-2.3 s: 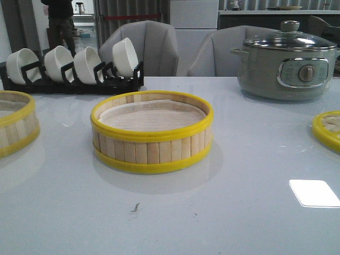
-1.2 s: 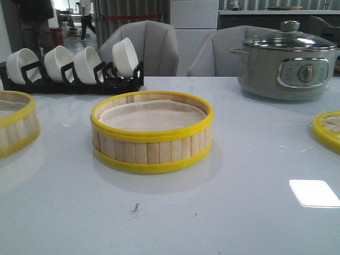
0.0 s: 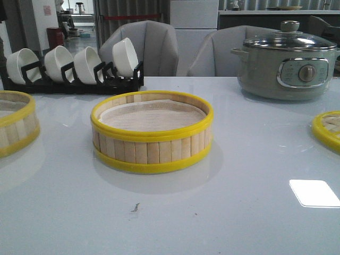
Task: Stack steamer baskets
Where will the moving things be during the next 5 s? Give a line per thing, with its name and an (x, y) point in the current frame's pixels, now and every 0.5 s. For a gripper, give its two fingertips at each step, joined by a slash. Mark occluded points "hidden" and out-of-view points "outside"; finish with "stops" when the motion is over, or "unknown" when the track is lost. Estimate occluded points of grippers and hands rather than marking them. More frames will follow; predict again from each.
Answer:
robot's left gripper: outside outside outside outside outside outside outside outside outside outside (9, 94)/(36, 91)

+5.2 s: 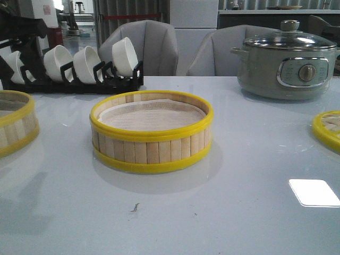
bamboo steamer basket with yellow rims: (17, 123) (17, 123) (21, 119) (41, 97) (61, 75) (149, 93) (155, 95) (151, 97) stops
robot's left gripper: (25, 92)/(50, 90) (36, 119)/(59, 118) (39, 133)/(60, 133) (42, 127)/(49, 127) (116, 79)/(122, 79) (203, 104)/(210, 106) (207, 109)/(214, 112) (198, 111)/(205, 114) (199, 110)/(205, 113) (199, 110)/(206, 113) (192, 105)/(212, 113)

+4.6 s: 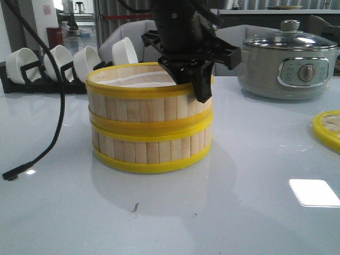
robot's left gripper: (197, 109)/(207, 113) (194, 102)/(214, 109) (198, 63)/(218, 68) outside outside outside outside outside outside stops

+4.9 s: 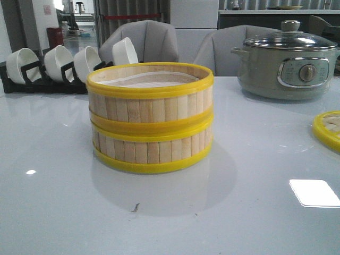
woven steamer lid with yellow rim: (328, 131) (328, 131) (328, 131) (328, 131) (328, 131) (328, 131) (328, 131) (322, 118) (313, 97) (244, 36) (169, 55)
robot's right gripper: outside outside outside outside outside outside outside outside outside (246, 4)/(258, 4) (169, 26)/(181, 27)

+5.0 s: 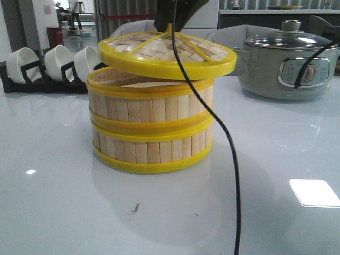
woven steamer lid with yellow rim: (167, 55) (154, 68) (149, 73) stops
robot's right gripper: (169, 27)/(181, 27) (150, 43)/(162, 43) (149, 43)/(160, 43) (146, 43)/(162, 43) (148, 24)/(170, 23) outside outside outside outside outside outside

